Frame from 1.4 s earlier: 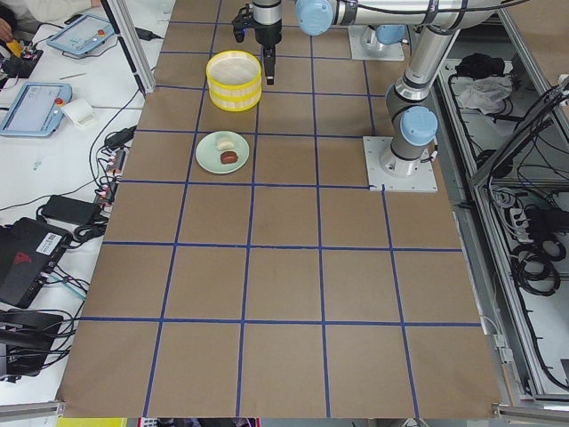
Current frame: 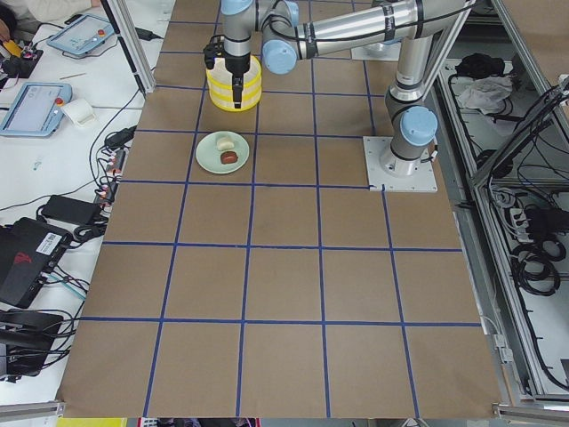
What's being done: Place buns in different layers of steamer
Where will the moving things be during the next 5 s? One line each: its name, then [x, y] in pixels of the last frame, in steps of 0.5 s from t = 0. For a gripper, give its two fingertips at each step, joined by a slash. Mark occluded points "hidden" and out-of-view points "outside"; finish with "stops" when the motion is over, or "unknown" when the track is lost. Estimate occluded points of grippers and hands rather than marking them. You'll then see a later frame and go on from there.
white bun: [225, 143] [225, 143] [225, 143] [225, 143] [225, 143] [225, 143] [225, 143] [224, 142] [224, 138] [228, 124] [233, 115]
robot's left gripper: [234, 111]/[235, 95] [226, 129]/[225, 114] [223, 140]/[221, 127] [224, 146]/[223, 133] [225, 148]/[223, 134] [226, 148]/[224, 135] [227, 149]/[224, 136] [228, 150]/[225, 138] [224, 141]/[223, 138] [225, 126]/[225, 125] [236, 114]/[236, 113]
robot's right gripper: outside outside outside outside outside outside outside outside [248, 0]/outside [236, 28]/[241, 18] [233, 49]/[239, 38]

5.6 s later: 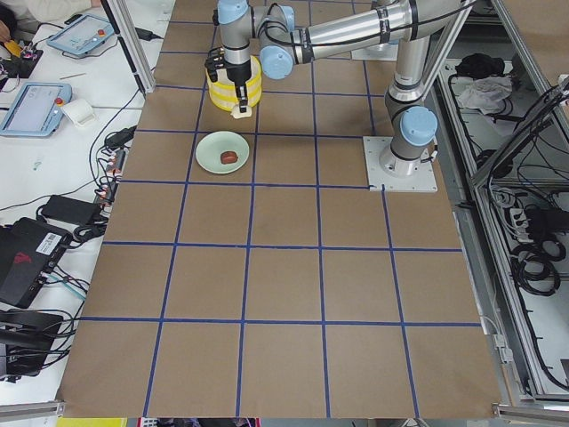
white bun: [242, 111] [242, 111] [243, 111] [241, 101] [239, 88] [236, 77] [235, 76] [236, 80] [237, 85] [241, 84] [244, 82]
yellow steamer layer: [234, 74] [234, 73] [235, 72] [238, 50] [243, 21] [249, 2] stops
robot's left gripper: [243, 112]/[243, 111] [244, 113]/[244, 111] [244, 113]/[244, 111] [243, 110]/[242, 108] [241, 94]/[241, 93] [237, 77]/[237, 75] [234, 76]/[235, 74] [233, 82]/[234, 74] [234, 86]/[236, 68] [234, 79]/[237, 61] [230, 89]/[232, 72]
robot's right gripper: [235, 61]/[240, 51] [236, 63]/[241, 54] [238, 59]/[239, 57] [238, 50]/[239, 49] [246, 12]/[246, 11] outside stops

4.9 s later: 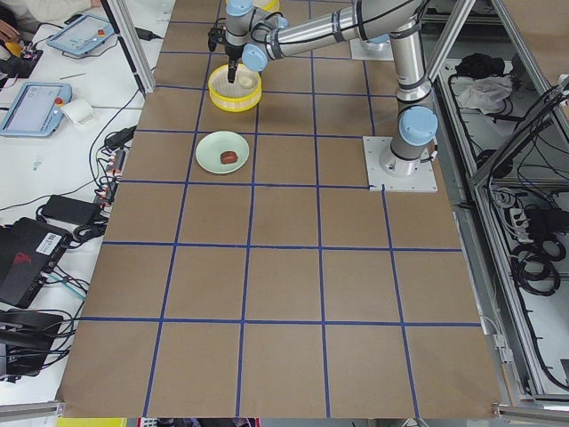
brown bun: [229, 157] [229, 157] [229, 157] [229, 157] [228, 156] [227, 150] [226, 145] [225, 138] [227, 131] [229, 127] [230, 121]
yellow steamer layer: [252, 1] [243, 20] [236, 39] [234, 56] [232, 69] [232, 70] stops
robot's left gripper: [231, 86]/[233, 69] [221, 115]/[223, 98] [223, 147]/[222, 129] [231, 161]/[228, 143] [232, 164]/[228, 147] [230, 163]/[227, 150] [227, 156]/[226, 152] [227, 142]/[226, 139] [228, 133]/[227, 131] stops
robot's right gripper: outside [248, 5]/[249, 4] [241, 32]/[242, 31] [239, 52]/[240, 51] [241, 57]/[242, 56] [242, 58]/[242, 57] [242, 58]/[242, 57] [242, 58]/[243, 57] [242, 58]/[243, 57] [242, 59]/[244, 56] [237, 52]/[242, 46]

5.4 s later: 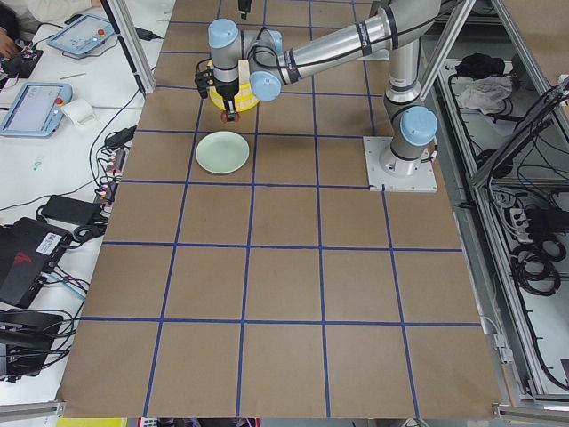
brown bun: [230, 117] [230, 90] [229, 63] [230, 62] [232, 69] stops
robot's left gripper: [230, 119]/[230, 117] [225, 81]/[225, 78] [228, 59]/[229, 57] [232, 68]/[232, 61] [233, 74]/[233, 54] [235, 67]/[235, 46] [240, 76]/[239, 56] [241, 95]/[238, 76] [262, 101]/[259, 84] [268, 95]/[265, 79] [269, 94]/[266, 77]
robot's right gripper: [245, 18]/[248, 12] outside stops

